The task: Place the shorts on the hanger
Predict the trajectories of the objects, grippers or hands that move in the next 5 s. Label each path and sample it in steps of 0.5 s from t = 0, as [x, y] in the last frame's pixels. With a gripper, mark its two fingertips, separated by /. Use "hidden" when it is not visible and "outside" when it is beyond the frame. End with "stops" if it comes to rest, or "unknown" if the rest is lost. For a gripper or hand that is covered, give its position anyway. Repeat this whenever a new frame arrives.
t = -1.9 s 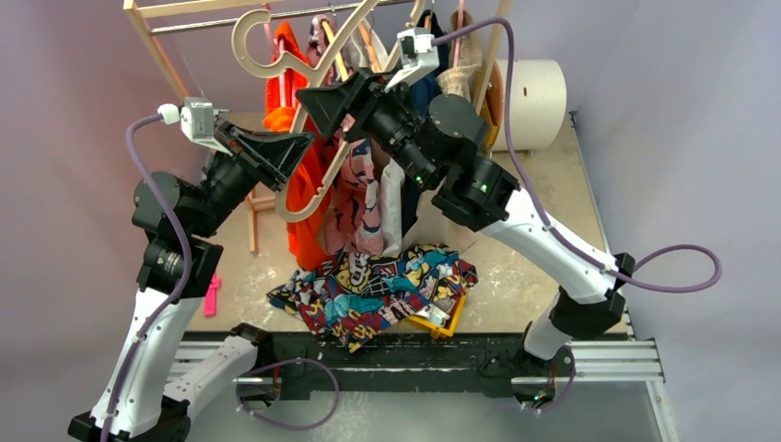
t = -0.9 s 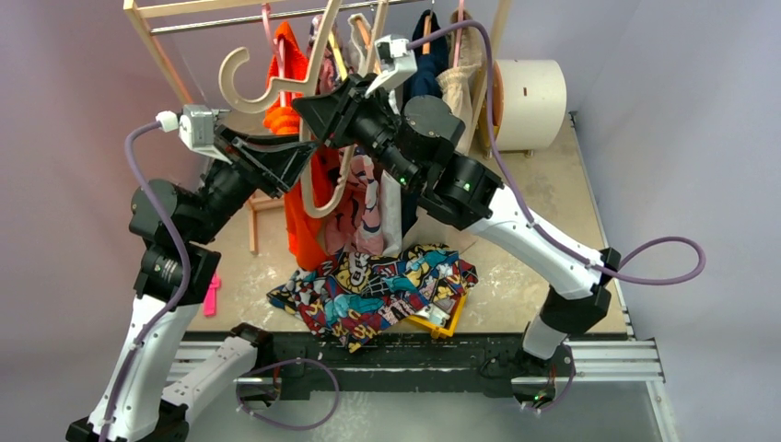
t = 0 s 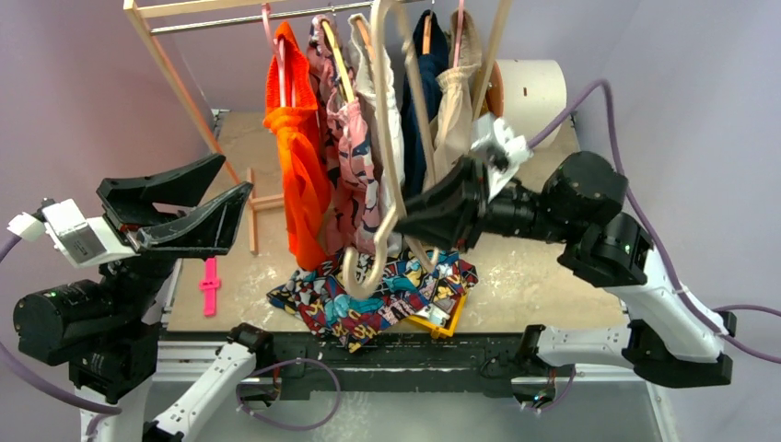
beige plastic hanger: [390, 183] [377, 260] [371, 277] [369, 284] [369, 293] [376, 305] stops
robot's left gripper: [223, 153]/[246, 177] [249, 185]/[274, 217] [258, 197]/[284, 229] [282, 213]/[296, 250] [302, 228]/[309, 267] [321, 234]/[322, 273] [331, 246]/[332, 263] [331, 253]/[332, 267] [330, 251]/[333, 267] [324, 234]/[334, 268] [330, 254]/[333, 271]
robot's right gripper: [388, 220]/[389, 212] [398, 307]/[397, 300] [387, 309]/[387, 303] [383, 314]/[383, 309] [381, 321]/[382, 317] [386, 329]/[386, 324] [387, 331]/[387, 327] [388, 332]/[388, 328] [385, 331]/[385, 326] [371, 321]/[371, 317] [376, 321]/[376, 318]

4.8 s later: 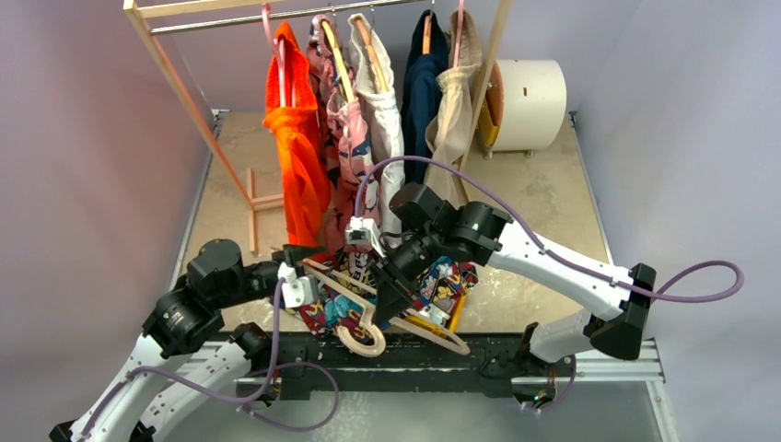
beige plastic hanger: [370, 309] [373, 308] [381, 302] [386, 290] [390, 282] [395, 276] [401, 269] [406, 264] [408, 262] [410, 260] [414, 258]
robot's left gripper: [330, 252]/[333, 268] [330, 255]/[333, 271] [334, 249]/[337, 266] [339, 242]/[343, 259] [342, 238]/[347, 256] [336, 250]/[341, 267] [344, 254]/[349, 269] [349, 253]/[354, 266] [349, 250]/[354, 264] stops
robot's right gripper: [375, 322]/[375, 318] [375, 321]/[376, 310] [375, 306]/[381, 274] [379, 302]/[386, 265] [391, 303]/[397, 262] [402, 278]/[415, 236] [420, 264]/[437, 219] [400, 259]/[415, 219] [396, 268]/[407, 225] [395, 250]/[400, 231] [389, 245]/[392, 233]

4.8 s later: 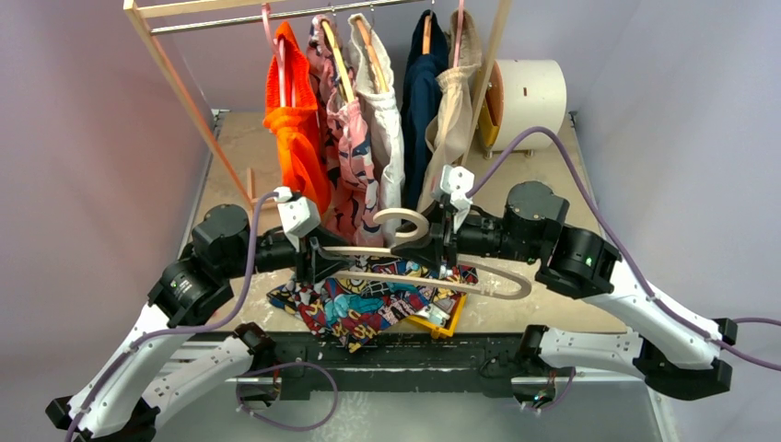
beige plastic hanger: [411, 259] [419, 257] [437, 255] [456, 255] [449, 255] [447, 255] [450, 255] [453, 252] [454, 246] stops
robot's left gripper: [350, 245]/[355, 259] [349, 244]/[354, 258] [298, 226]/[321, 246] [311, 255]/[334, 258] [319, 260]/[346, 264] [352, 285]/[380, 302] [363, 320]/[395, 343] [352, 325]/[385, 345] [353, 328]/[360, 331] [340, 283]/[341, 283] [322, 249]/[323, 249]
robot's right gripper: [391, 247]/[395, 231] [391, 243]/[391, 242] [433, 232]/[433, 231] [449, 226]/[450, 225] [439, 223]/[440, 222] [432, 222]/[433, 221] [439, 223]/[439, 222] [442, 222]/[443, 221] [441, 221]/[442, 221] [446, 210]/[447, 209] [452, 221]/[452, 220]

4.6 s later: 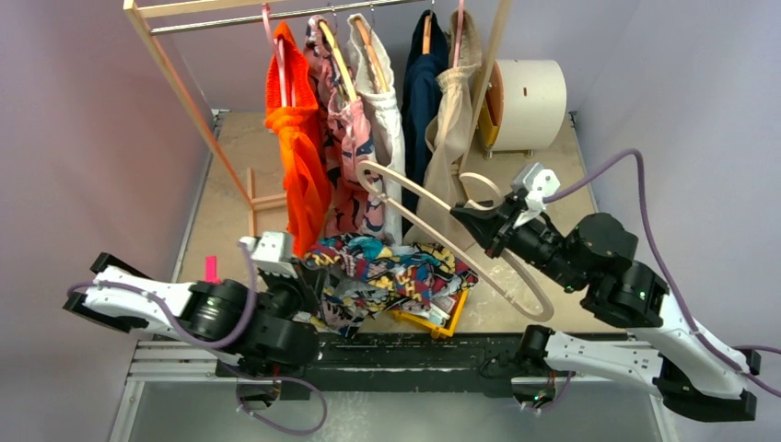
beige plastic hanger: [459, 236] [455, 249] [452, 263] [443, 282] [448, 285] [462, 261] [459, 260] [445, 260] [432, 257] [417, 253] [393, 245]
colorful comic-print shorts: [376, 278] [368, 275] [359, 273] [351, 267] [349, 265] [349, 260] [348, 263] stops
robot's left gripper: [326, 266]/[327, 266] [325, 239]/[327, 239] [316, 225]/[317, 225] [303, 207]/[304, 207] [305, 195]/[306, 195] [304, 200]/[305, 201] [312, 211]/[314, 212] [325, 209]/[326, 209] [324, 204]/[325, 205] [338, 202]/[340, 202] [372, 207]/[374, 208]
robot's right gripper: [451, 205]/[452, 204] [452, 223]/[453, 222] [455, 236]/[456, 235] [421, 266]/[421, 265] [423, 268]/[423, 267] [443, 224]/[444, 223] [438, 234]/[439, 233] [432, 237]/[432, 236] [416, 227]/[417, 227] [402, 230]/[403, 229] [380, 232]/[380, 231]

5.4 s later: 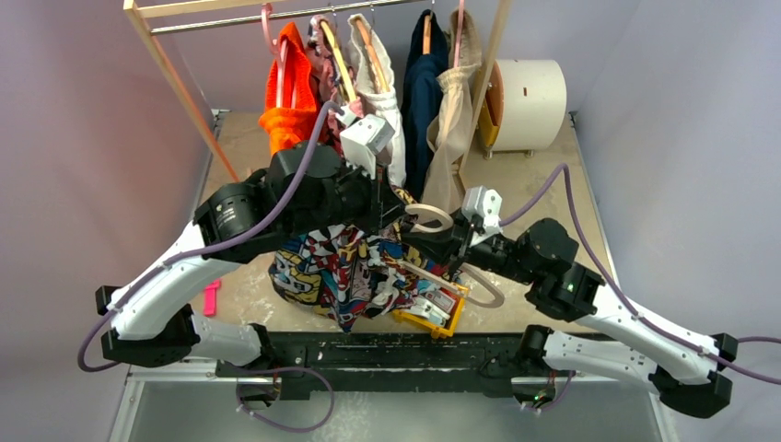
beige plastic hanger: [409, 247] [414, 247] [427, 244] [439, 239] [449, 238] [462, 243] [469, 247] [474, 250] [469, 253] [463, 255] [460, 256]
colorful comic-print shorts: [355, 256] [361, 256] [360, 259] [366, 251] [375, 237] [393, 241] [398, 244] [400, 245] [394, 250] [388, 255] [383, 256]
robot's left gripper: [407, 207]/[408, 207] [419, 198]/[422, 200] [405, 186]/[429, 199] [360, 166]/[385, 181] [322, 179]/[348, 190] [322, 209]/[348, 222] [322, 213]/[344, 224] [336, 211]/[337, 212] [270, 154]/[270, 154] [333, 166]/[334, 166] [281, 137]/[282, 137]
robot's right gripper: [398, 232]/[398, 231] [396, 235]/[396, 234] [429, 233]/[429, 232] [441, 221]/[442, 220] [450, 214]/[450, 213] [468, 219]/[468, 218] [479, 224]/[479, 223] [482, 226]/[482, 225] [454, 233]/[454, 232] [460, 240]/[461, 239] [443, 246]/[444, 245]

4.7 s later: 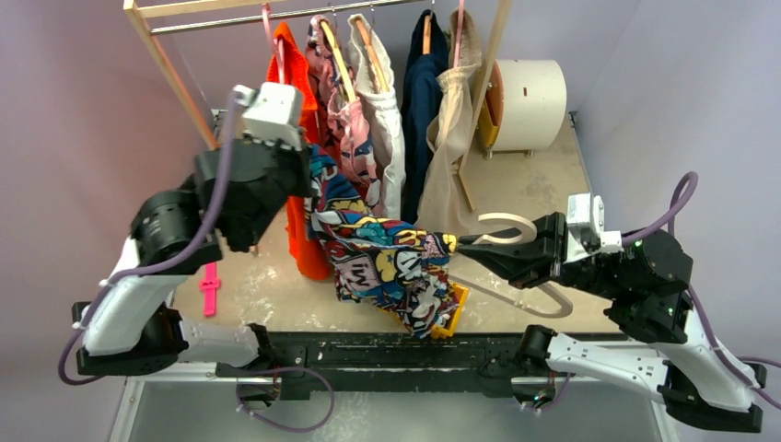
beige plastic hanger: [458, 256] [462, 255] [466, 253] [461, 254] [445, 261] [442, 263] [442, 263] [442, 261] [441, 258] [436, 257] [431, 256]
colorful comic-print shorts: [383, 254] [382, 258] [381, 261] [376, 268] [369, 283] stops
robot's left gripper: [314, 148]/[315, 148] [296, 142]/[306, 144] [243, 142]/[280, 148] [268, 138]/[297, 157] [382, 199]/[401, 237] [359, 208]/[373, 254] [382, 236]/[387, 255] [393, 238]/[396, 256] [402, 244]/[405, 262] [394, 240]/[398, 258] [389, 236]/[395, 260]
robot's right gripper: [455, 241]/[455, 240] [442, 246]/[442, 245] [473, 239]/[473, 238] [451, 229]/[451, 228] [432, 246]/[433, 245] [426, 248]/[426, 247] [423, 249]/[423, 248] [423, 246]/[423, 245] [412, 243]/[412, 242] [404, 243]/[404, 241] [402, 240]/[402, 238]

